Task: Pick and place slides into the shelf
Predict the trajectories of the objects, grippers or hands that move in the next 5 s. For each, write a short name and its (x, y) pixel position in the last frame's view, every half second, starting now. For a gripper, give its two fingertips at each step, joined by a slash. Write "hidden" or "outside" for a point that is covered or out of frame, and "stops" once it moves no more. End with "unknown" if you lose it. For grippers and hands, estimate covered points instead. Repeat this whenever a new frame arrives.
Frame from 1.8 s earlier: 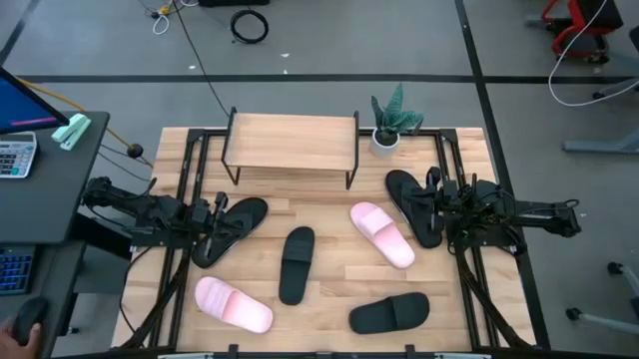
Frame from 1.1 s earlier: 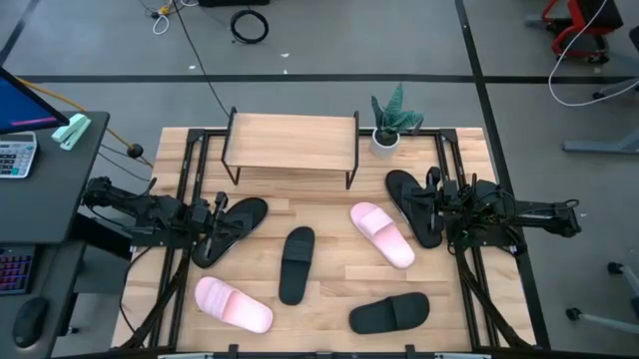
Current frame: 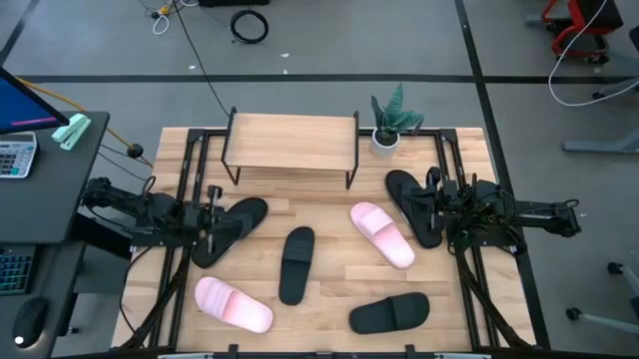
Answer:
black slide sandal: (297, 264) (297, 264) (297, 264) (297, 264) (297, 264) (297, 264) (297, 264) (296, 262) (293, 245) (286, 207) (279, 178)
robot's left gripper: (242, 222)/(242, 223) (240, 217)/(240, 220) (236, 206)/(234, 220) (266, 221)/(264, 234) (287, 251)/(283, 262) (302, 250)/(299, 263) (301, 248)/(300, 259) (300, 245)/(299, 256) (300, 240)/(300, 246) (306, 217)/(306, 218) (273, 152)/(273, 153)

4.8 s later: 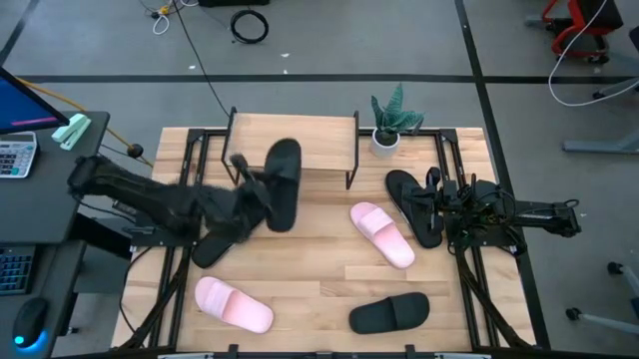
black slide sandal: (283, 184) (273, 169) (263, 154) (253, 139) (249, 134) (249, 134) (248, 134) (248, 135) (250, 130) (253, 127) (257, 135)
robot's left gripper: (283, 169)/(283, 170) (260, 134)/(260, 134) (248, 120)/(248, 121) (252, 120)/(254, 123) (245, 111)/(249, 119) (239, 113)/(244, 120) (235, 109)/(242, 120) (236, 108)/(245, 120) (242, 105)/(251, 115) (247, 109)/(256, 115) (246, 119)/(254, 124)

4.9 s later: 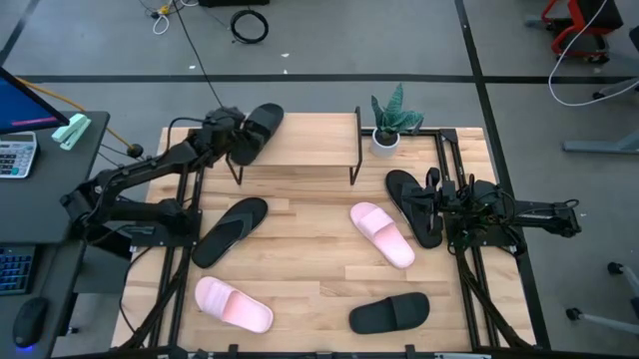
robot's left gripper: (246, 117)/(255, 122) (249, 122)/(256, 125) (252, 123)/(259, 128) (253, 124)/(253, 124) (253, 123)/(253, 123) (285, 137)/(285, 137) (304, 138)/(304, 138) (294, 134)/(294, 134) (281, 130)/(281, 130) (271, 124)/(271, 124) (291, 152)/(291, 152)

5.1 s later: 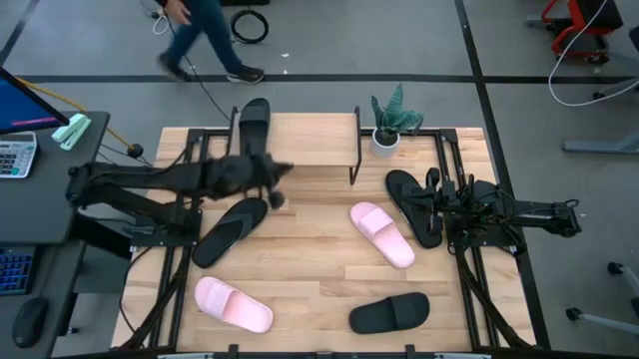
black slide sandal: (389, 313) (389, 313) (389, 313) (389, 313) (389, 313) (389, 313) (389, 313) (397, 313) (409, 313) (422, 313) (424, 314)
robot's left gripper: (293, 167)/(293, 167) (284, 228)/(284, 231) (274, 250)/(274, 250) (275, 245)/(275, 245) (269, 242)/(268, 244) stops
robot's right gripper: (401, 198)/(401, 197) (401, 198)/(401, 197) (438, 199)/(437, 198) (367, 228)/(367, 227) (351, 299)/(351, 298) (373, 286)/(375, 280) (379, 305)/(382, 294) (380, 324)/(383, 313) (417, 319)/(421, 309) (426, 328)/(429, 317) (427, 334)/(427, 322)

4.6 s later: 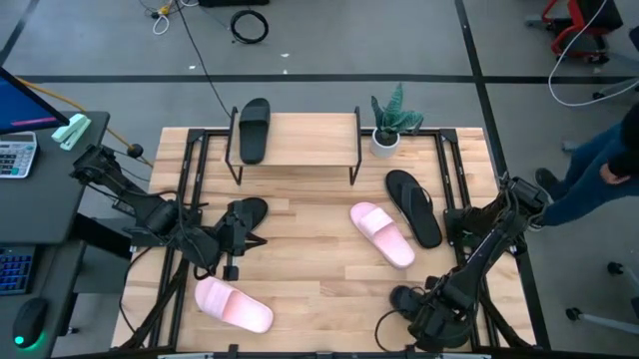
black slide sandal: (424, 313) (424, 314) (423, 314) (424, 314) (425, 317) (409, 305) (389, 287) (379, 278) (368, 270) (362, 264) (357, 259)
robot's left gripper: (267, 242)/(267, 243) (267, 242)/(267, 242) (267, 242)/(267, 243) (267, 241)/(267, 243) (267, 242)/(267, 243) (267, 242)/(267, 242) (267, 242)/(267, 243) (290, 225)/(292, 232) (323, 231)/(324, 246) (333, 230)/(334, 245) (329, 217)/(331, 230)
robot's right gripper: (427, 331)/(429, 320) (429, 333)/(426, 321) (438, 336)/(435, 323) (439, 329)/(434, 318) (439, 329)/(437, 324) (416, 322)/(415, 322) (390, 301)/(390, 301) (380, 292)/(380, 292) (373, 282)/(373, 282) (364, 272)/(364, 272) (364, 272)/(364, 272)

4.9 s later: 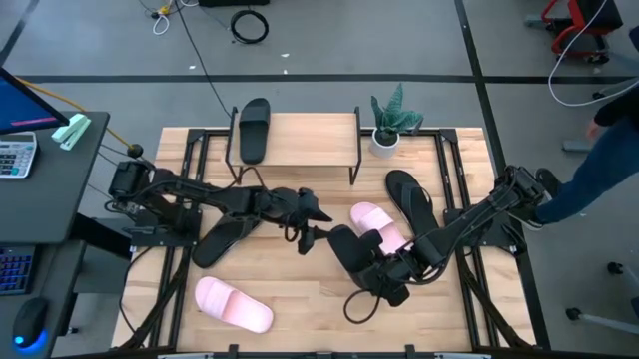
black slide sandal: (357, 259) (357, 258) (356, 258) (353, 252) (354, 250) (354, 219) (347, 189) (317, 171) (318, 166) (312, 151) (312, 147)
robot's left gripper: (332, 220)/(333, 234) (330, 217)/(333, 230) (334, 220)/(336, 233) (335, 222)/(336, 233) (336, 225)/(337, 229) (339, 219)/(340, 223) (322, 184)/(325, 188) (293, 173)/(298, 175) (294, 176)/(299, 178) (288, 153)/(293, 154) (291, 146)/(297, 147)
robot's right gripper: (364, 272)/(364, 272) (363, 271)/(363, 271) (362, 271)/(362, 271) (359, 265)/(359, 265) (355, 263)/(355, 262) (347, 246)/(347, 241) (346, 241)/(347, 238) (349, 231)/(349, 230) (352, 224)/(352, 223) (356, 205)/(356, 204) (356, 205)/(356, 204)

